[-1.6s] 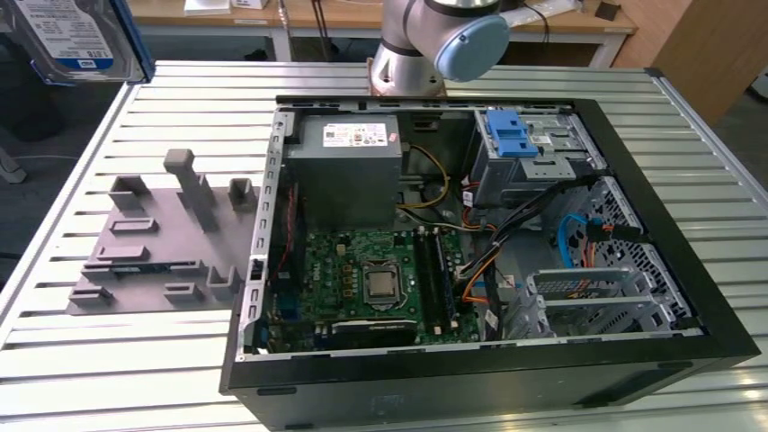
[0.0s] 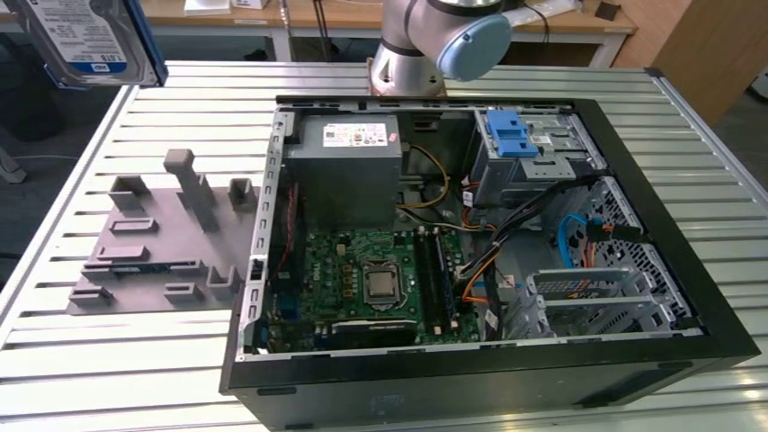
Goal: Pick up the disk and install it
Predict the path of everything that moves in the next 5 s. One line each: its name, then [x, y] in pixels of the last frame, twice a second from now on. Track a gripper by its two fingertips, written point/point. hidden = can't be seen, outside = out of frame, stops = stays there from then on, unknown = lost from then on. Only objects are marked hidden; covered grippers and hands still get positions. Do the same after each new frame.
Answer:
hard disk in blue caddy: [86, 19] [90, 21] [94, 22] [97, 24] [101, 26] [104, 28] [108, 29] [112, 30] [115, 31] [119, 32] [124, 33]

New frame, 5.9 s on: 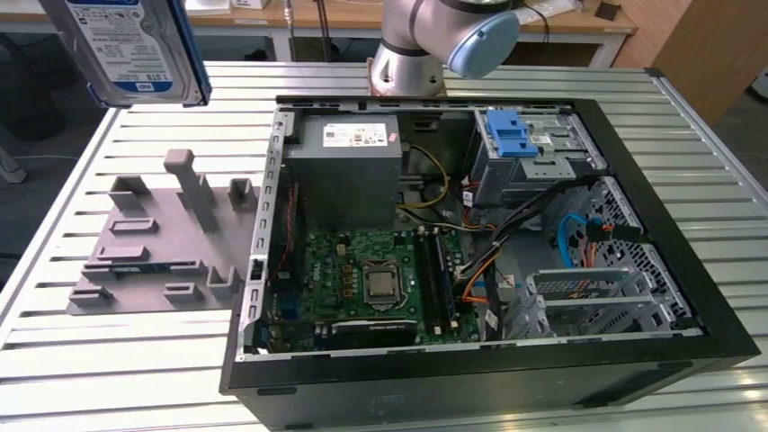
hard disk in blue caddy: [132, 35] [137, 36] [141, 36] [145, 36] [150, 37] [154, 38] [159, 39] [164, 39] [169, 40] [174, 41] [179, 41]
gripper: outside outside/[70, 1] outside/[75, 1] outside/[80, 2] outside/[85, 3] outside/[90, 4] outside/[96, 5] outside/[101, 6] outside/[107, 6] outside/[113, 7] outside/[118, 8]

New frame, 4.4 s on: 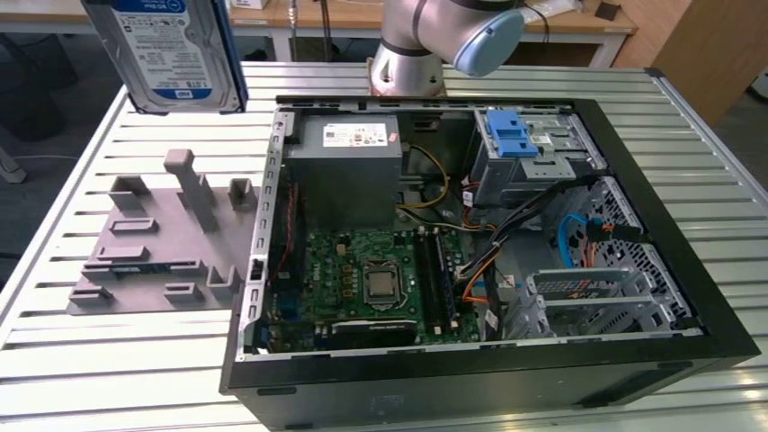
hard disk in blue caddy: [173, 41] [178, 41] [184, 42] [189, 42] [194, 43] [199, 44] [204, 45] [209, 45] [214, 46] [219, 47] [224, 47]
gripper: outside/[112, 7] outside/[117, 8] outside/[122, 9] outside/[128, 9] outside/[133, 10] outside/[139, 11] outside/[145, 12] outside/[150, 12] outside/[156, 13] outside/[162, 14] outside/[168, 14]

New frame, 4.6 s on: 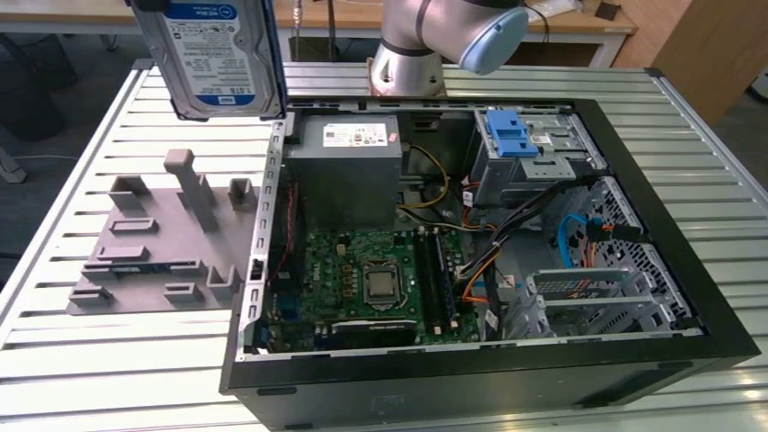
hard disk in blue caddy: [220, 47] [226, 47] [232, 48] [238, 48] [244, 48] [250, 49] [256, 49] [262, 49] [268, 50] [274, 51] [281, 52]
gripper: outside/[163, 14] outside/[169, 14] outside/[178, 15] [192, 0]/[185, 16] [199, 1]/[193, 16] [207, 2]/[200, 17] [213, 2]/[207, 18] [220, 3]/[214, 19] [226, 4]/[221, 19] [233, 4]/[227, 20] [240, 5]/[235, 21]

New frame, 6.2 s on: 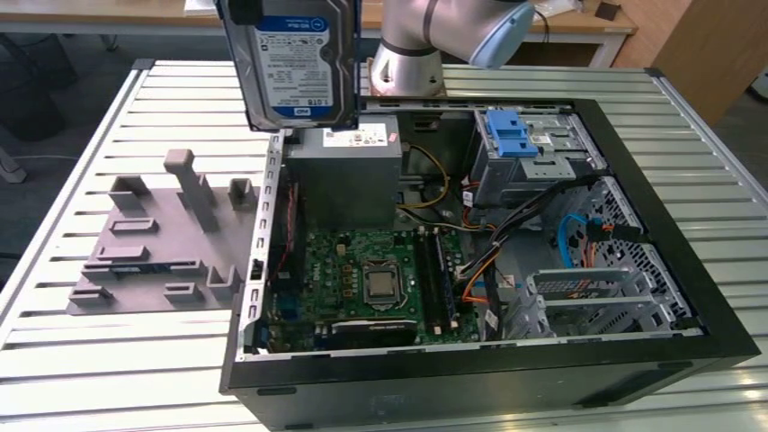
hard disk in blue caddy: [298, 55] [306, 58] [313, 61] [320, 64] [328, 67] [336, 70] [344, 72] [353, 74] [361, 77] [370, 79] [378, 81]
gripper: [259, 10]/[255, 26] [267, 12]/[263, 29] [275, 15]/[272, 32] [283, 18]/[280, 35] [290, 21]/[288, 38] [299, 23]/[297, 41] [307, 26]/[306, 43] [316, 28]/[315, 46] [324, 31]/[323, 49] [333, 34]/[333, 52] [343, 36]/[344, 55]

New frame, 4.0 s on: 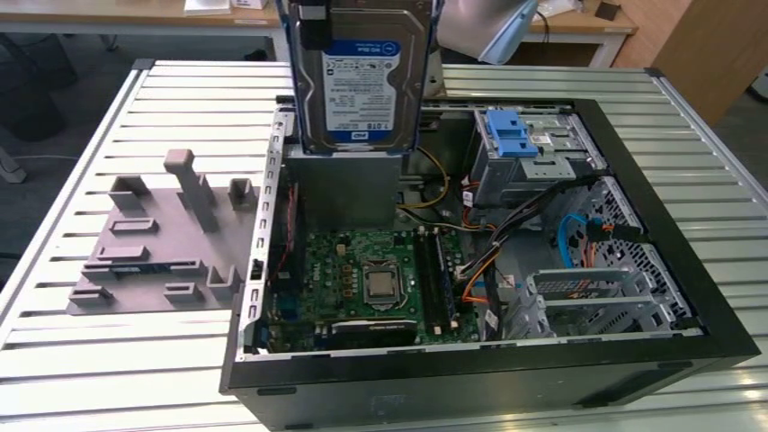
hard disk in blue caddy: [361, 77] [370, 79] [378, 81] [387, 82] [394, 85] [400, 87] [405, 89] [416, 90] [427, 90] [438, 91] [443, 93]
gripper: [324, 31]/[323, 49] [333, 34]/[333, 52] [343, 36]/[344, 55] [350, 39]/[350, 57] [359, 41]/[360, 60] [363, 43]/[364, 62] [368, 45]/[369, 64] [378, 46]/[379, 65] [391, 47]/[394, 66] [400, 49]/[402, 68] [405, 51]/[408, 71]

